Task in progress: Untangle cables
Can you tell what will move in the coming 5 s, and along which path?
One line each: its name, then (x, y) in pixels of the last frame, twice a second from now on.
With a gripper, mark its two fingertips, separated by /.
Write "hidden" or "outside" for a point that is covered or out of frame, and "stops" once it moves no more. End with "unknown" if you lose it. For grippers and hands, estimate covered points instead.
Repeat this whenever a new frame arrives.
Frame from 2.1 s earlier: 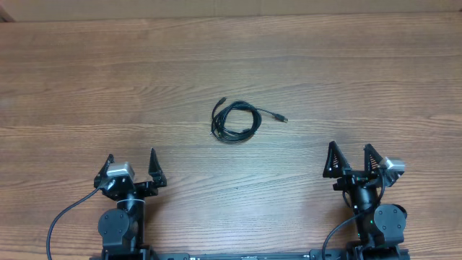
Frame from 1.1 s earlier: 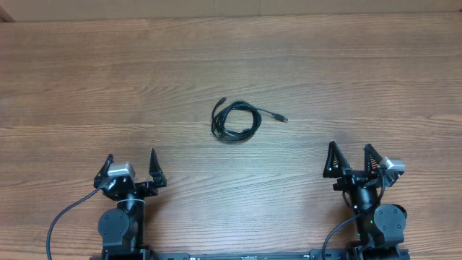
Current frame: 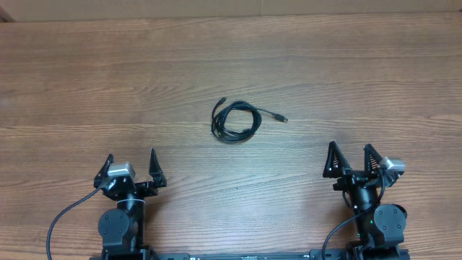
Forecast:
robot's left gripper: (113, 156)/(152, 151) (113, 156)/(152, 151) (114, 156)/(153, 151) (117, 155)/(155, 151) (112, 154)/(153, 152) (104, 141)/(148, 139) (126, 104)/(168, 111) (156, 99)/(188, 104) (159, 68)/(182, 72) (212, 82)/(240, 82) (211, 68)/(241, 66)

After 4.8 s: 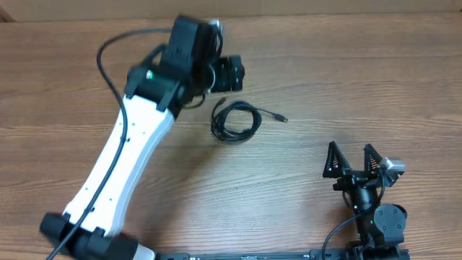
black cable bundle with silver plugs: (236, 121) (236, 121) (236, 121) (236, 121) (236, 121) (236, 122) (240, 126) (269, 94) (275, 81) (276, 81) (272, 78)
thin black cable: (241, 121) (241, 121) (241, 121) (241, 121) (241, 121) (242, 121) (246, 125) (275, 92) (282, 79) (280, 79) (275, 78)
robot's left gripper: (212, 71)/(241, 69) (218, 78)/(244, 80) (224, 92)/(238, 97) (226, 98)/(238, 103) (228, 97)/(238, 102) (228, 106)/(232, 109) (232, 112)/(232, 112) (256, 77)/(256, 77) (264, 65)/(264, 65) stops
robot's right gripper: (333, 143)/(365, 145) (327, 146)/(358, 145) (313, 158)/(341, 157) (314, 139)/(344, 145) (307, 139)/(337, 147) (306, 139)/(335, 148) (303, 132)/(324, 139) (304, 119)/(314, 128) (275, 103)/(284, 113) (281, 118)/(290, 129) (283, 96)/(292, 106)

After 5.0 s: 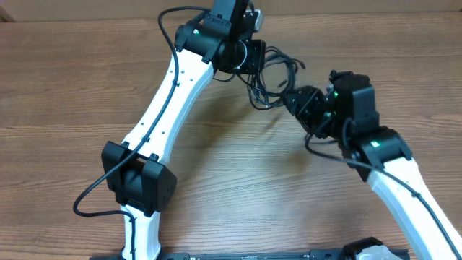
black cable bundle with silver plugs: (272, 78) (276, 84) (265, 69) (241, 54) (258, 69) (259, 77) (259, 84) (266, 90) (282, 95) (280, 116) (281, 118)
thin black cable: (275, 78) (278, 84) (269, 74) (246, 58) (266, 85) (267, 93) (268, 101) (276, 108) (296, 116) (295, 129) (286, 129)
robot's left gripper: (261, 63)/(262, 63) (276, 64)/(276, 64) (256, 33)/(256, 33) (251, 28)/(251, 28) (256, 29)/(256, 29) (261, 27)/(261, 27) (260, 24)/(260, 24) (261, 25)/(261, 24) (231, 27)/(231, 27) (172, 78)/(194, 69) (215, 69)/(236, 65)
robot's right gripper: (283, 96)/(292, 106) (274, 109)/(282, 119) (288, 123)/(298, 131) (279, 92)/(294, 98) (267, 83)/(287, 87) (257, 76)/(273, 80) (274, 86)/(289, 93) (257, 90)/(268, 95) (298, 112)/(298, 112) (312, 115)/(312, 115) (296, 107)/(296, 107)

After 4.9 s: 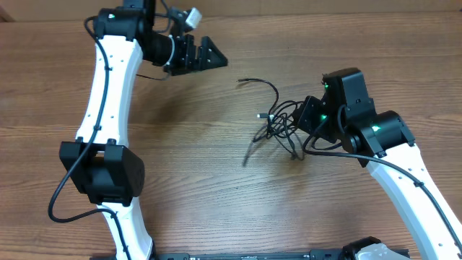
black cable bundle with silver plugs: (279, 120) (289, 113) (288, 114) (285, 115) (279, 113) (264, 87) (253, 92) (242, 106) (237, 120) (232, 134) (231, 137)
thin black cable: (284, 131) (293, 117) (293, 118) (292, 118) (290, 116) (282, 101) (279, 108) (270, 121) (256, 134) (242, 147) (240, 149)
robot's left gripper: (205, 67)/(228, 62) (251, 76)/(270, 86) (266, 89)/(271, 114) (287, 117)/(287, 130) (278, 103)/(278, 103) (248, 43)/(248, 43) (221, 36)/(221, 36) (191, 70)/(191, 70) (244, 109)/(244, 109) (207, 79)/(229, 79) (235, 124)/(250, 133)
robot's right gripper: (297, 115)/(297, 115) (312, 94)/(312, 94) (308, 99)/(308, 99) (307, 99)/(307, 99) (318, 111)/(318, 111) (325, 131)/(325, 131) (332, 147)/(332, 147) (322, 140)/(323, 141) (293, 121)/(313, 130) (289, 123)/(314, 134) (296, 122)/(324, 134)

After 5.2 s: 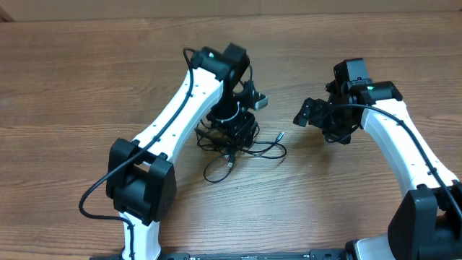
black cable bundle with silver plugs: (231, 137) (230, 138) (240, 122) (238, 113) (237, 114) (237, 115) (239, 117) (235, 118) (233, 130) (235, 135) (235, 136)
thin black cable: (240, 149) (239, 149) (245, 137) (244, 129) (244, 129) (244, 129) (243, 130) (248, 129) (255, 139) (258, 145) (258, 147)
robot's left gripper: (235, 137)/(249, 146) (239, 142)/(239, 143) (253, 95)/(253, 95) (202, 75)/(217, 73) (225, 104)/(246, 112) (234, 117)/(245, 125) (237, 136)/(238, 137) (249, 94)/(249, 94) (247, 78)/(247, 78) (233, 96)/(249, 103) (251, 139)/(259, 146)
robot's right gripper: (297, 122)/(325, 134) (297, 121)/(326, 134) (296, 107)/(325, 116) (295, 108)/(325, 118) (299, 108)/(331, 118) (299, 108)/(331, 118) (300, 108)/(332, 118) (288, 105)/(315, 111) (281, 101)/(302, 108) (303, 104)/(330, 116) (313, 105)/(339, 117)

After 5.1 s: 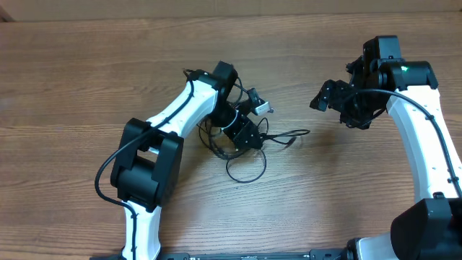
black cable bundle with silver plugs: (235, 136) (240, 98) (225, 86) (239, 88) (235, 79) (209, 88) (194, 98) (204, 101) (205, 101) (197, 100) (186, 98)
thin black cable: (258, 147) (258, 92) (244, 78) (252, 83) (251, 91) (265, 104) (262, 117) (261, 121) (269, 113) (324, 108) (390, 116)
robot's left gripper: (255, 141)/(261, 147) (251, 86)/(251, 86) (236, 63)/(236, 63) (241, 64)/(241, 64) (224, 56)/(224, 56) (177, 44)/(177, 44) (191, 48)/(191, 48) (198, 48)/(199, 48) (197, 49)/(197, 49) (150, 53)/(150, 53) (139, 50)/(139, 50)
robot's right gripper: (313, 106)/(339, 118) (286, 104)/(305, 111) (260, 70)/(277, 74) (247, 81)/(264, 89) (273, 96)/(285, 102) (328, 104)/(335, 107) (297, 84)/(317, 90) (250, 92)/(270, 93) (243, 114)/(243, 114) (351, 53)/(351, 53) (459, 55)/(459, 55)

